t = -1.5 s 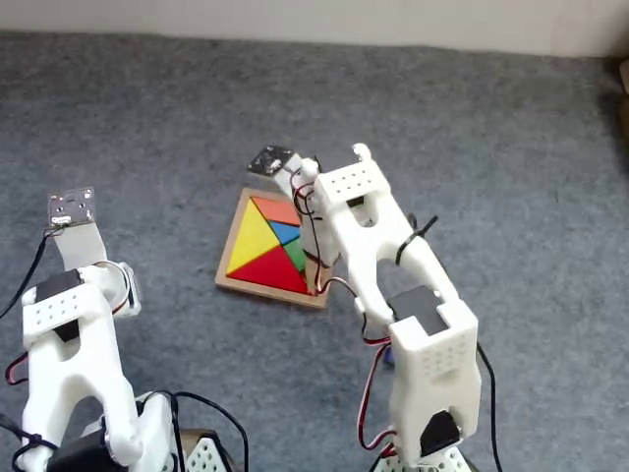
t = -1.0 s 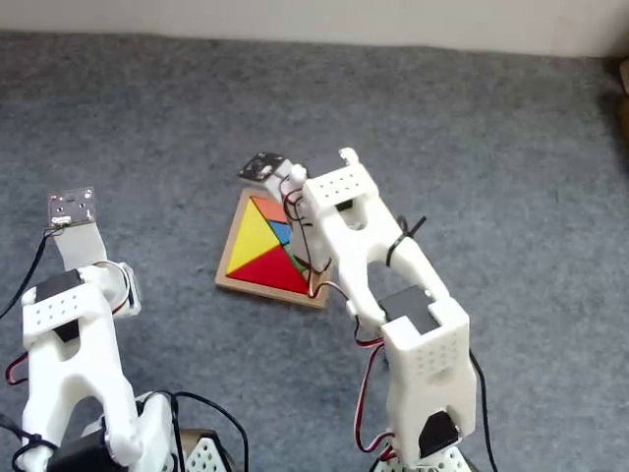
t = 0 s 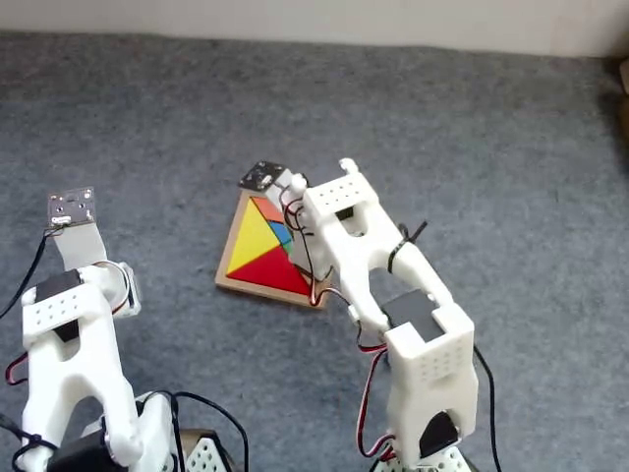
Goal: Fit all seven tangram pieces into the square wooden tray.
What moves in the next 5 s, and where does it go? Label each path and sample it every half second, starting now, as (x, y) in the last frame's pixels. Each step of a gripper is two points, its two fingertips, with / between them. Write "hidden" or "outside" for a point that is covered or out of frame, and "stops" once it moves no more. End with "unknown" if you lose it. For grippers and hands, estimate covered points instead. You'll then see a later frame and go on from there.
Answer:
purple triangle tangram piece: (401, 354) hidden hidden hidden hidden hidden hidden hidden hidden (359, 278) (355, 276)
right gripper: (309, 276)/(317, 271) (338, 311)/(353, 302) (368, 345)/(388, 333) (387, 364)/(409, 351) (390, 361)/(409, 348) (386, 343)/(404, 330) (377, 314)/(395, 303) (364, 306)/(381, 294) (354, 293)/(373, 281) (352, 281)/(374, 270) (368, 278)/(395, 272)

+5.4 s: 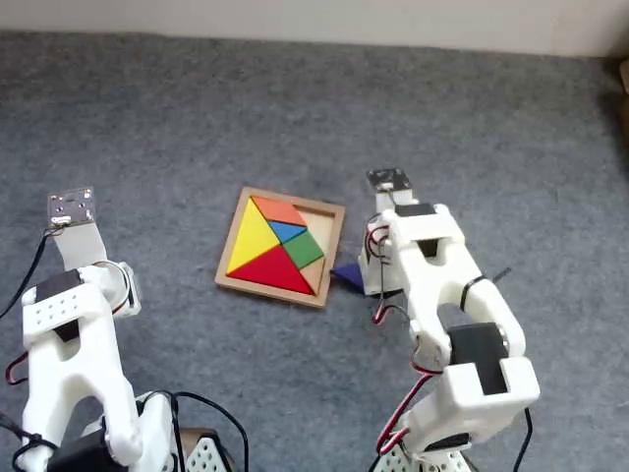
purple triangle tangram piece: (355, 276) (352, 250) hidden hidden hidden hidden hidden hidden (362, 213) (348, 220) (326, 231)
right gripper: (372, 290)/(396, 284) (341, 253)/(361, 243) (340, 260)/(359, 249) (339, 267)/(357, 255) (333, 272)/(350, 260) (329, 275)/(346, 263) (339, 271)/(357, 259) (344, 248)/(363, 237) (349, 225)/(368, 215) (338, 222)/(357, 213) (316, 234)/(335, 223)

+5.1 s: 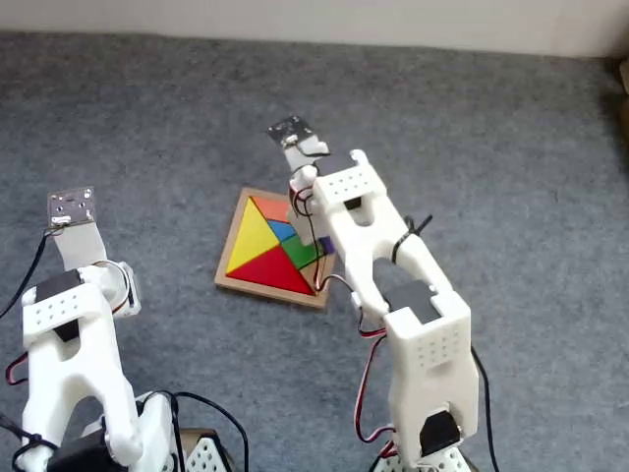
left gripper: (106, 295)/(124, 293) (106, 295)/(124, 293) (106, 295)/(124, 293) (106, 295)/(124, 293) (108, 293)/(125, 291) (119, 295)/(137, 294) (135, 304)/(153, 304) (153, 313)/(169, 314) (160, 320)/(177, 322) (162, 328)/(178, 330) (163, 341)/(179, 343)
right gripper: (312, 236)/(330, 225) (319, 231)/(339, 221) (325, 221)/(344, 213) (320, 235)/(336, 227) (320, 237)/(335, 229) (362, 266)/(377, 260) (388, 298)/(404, 295) (393, 330)/(408, 327) (394, 346)/(409, 343) stops

